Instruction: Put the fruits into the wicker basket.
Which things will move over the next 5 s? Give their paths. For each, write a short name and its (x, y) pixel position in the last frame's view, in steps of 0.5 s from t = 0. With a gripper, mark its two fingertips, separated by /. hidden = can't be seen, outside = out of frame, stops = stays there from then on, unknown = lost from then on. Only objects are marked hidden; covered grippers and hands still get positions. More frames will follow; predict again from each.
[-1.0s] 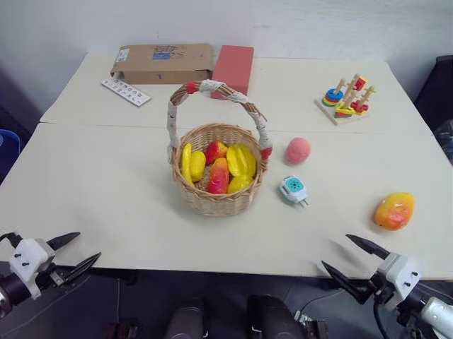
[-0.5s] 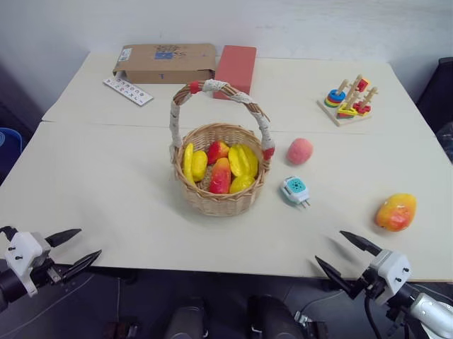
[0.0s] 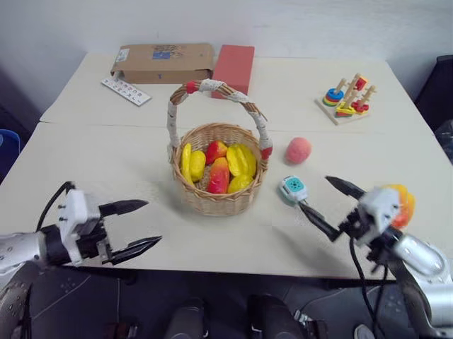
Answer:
white and teal plug adapter: (294, 191) (297, 191) (346, 176) (414, 161) (414, 174) (414, 174) (414, 174) (414, 174) (415, 174) (418, 177) (422, 179)
pink peach: (298, 150) (298, 150) (298, 150) (298, 150) (298, 150) (297, 150) (296, 150) (320, 196) (234, 170) (217, 177) (210, 175)
left gripper: (149, 203)/(162, 237) (173, 174)/(187, 214) (183, 166)/(195, 207) (180, 167)/(192, 208) (166, 168)/(180, 205) (152, 167)/(169, 199) (154, 164)/(171, 196) (142, 179)/(159, 210) (138, 180)/(156, 209) (145, 179)/(162, 207) (202, 171)/(211, 211)
right gripper: (325, 177)/(298, 203) (301, 177)/(284, 191) (336, 163)/(326, 170) (404, 149)/(398, 149) (386, 143)/(371, 149) (335, 125)/(313, 138) (296, 143)/(280, 150) (311, 180)/(306, 206) (234, 153)/(222, 185) (241, 162)/(232, 203) (397, 211)/(361, 227)

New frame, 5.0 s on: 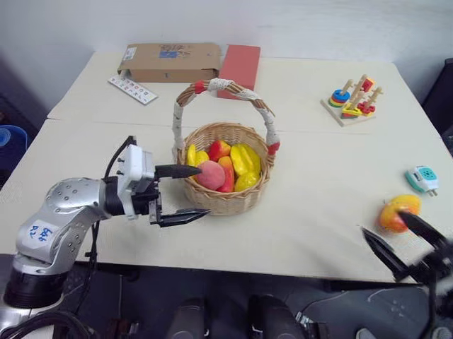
white and teal plug adapter: (422, 179) (413, 174) (423, 179) hidden hidden hidden hidden (418, 175) stops
pink peach: (210, 175) (204, 177) (210, 177) (207, 177) (204, 177) (204, 177) (204, 177) (204, 177) hidden (350, 134) hidden
large yellow-red mango: (398, 211) (392, 208) (400, 213) (328, 191) (234, 162) (231, 167) (227, 173) (222, 179) (295, 155) (362, 139) (353, 140)
wicker basket with handle: (219, 161) (219, 161) (219, 161) (219, 161) (219, 161) (219, 161) (219, 161) (219, 161) (302, 146) (374, 138) (368, 138)
left gripper: (202, 171)/(211, 211) (212, 172)/(218, 210) (205, 172)/(214, 208) (183, 176)/(196, 210) (159, 180)/(176, 209) (156, 178)/(174, 207) (154, 175)/(172, 206) (151, 173)/(171, 203) (167, 167)/(183, 197) (182, 162)/(194, 193) (164, 197)/(175, 228)
right gripper: (397, 211)/(361, 227) outside (412, 196)/(425, 212) (329, 174)/(329, 199) (231, 148)/(217, 182) (237, 144)/(226, 174) (242, 140)/(234, 167) (247, 143)/(243, 160) (333, 140)/(328, 149) (405, 141)/(399, 144) (388, 173)/(375, 194)

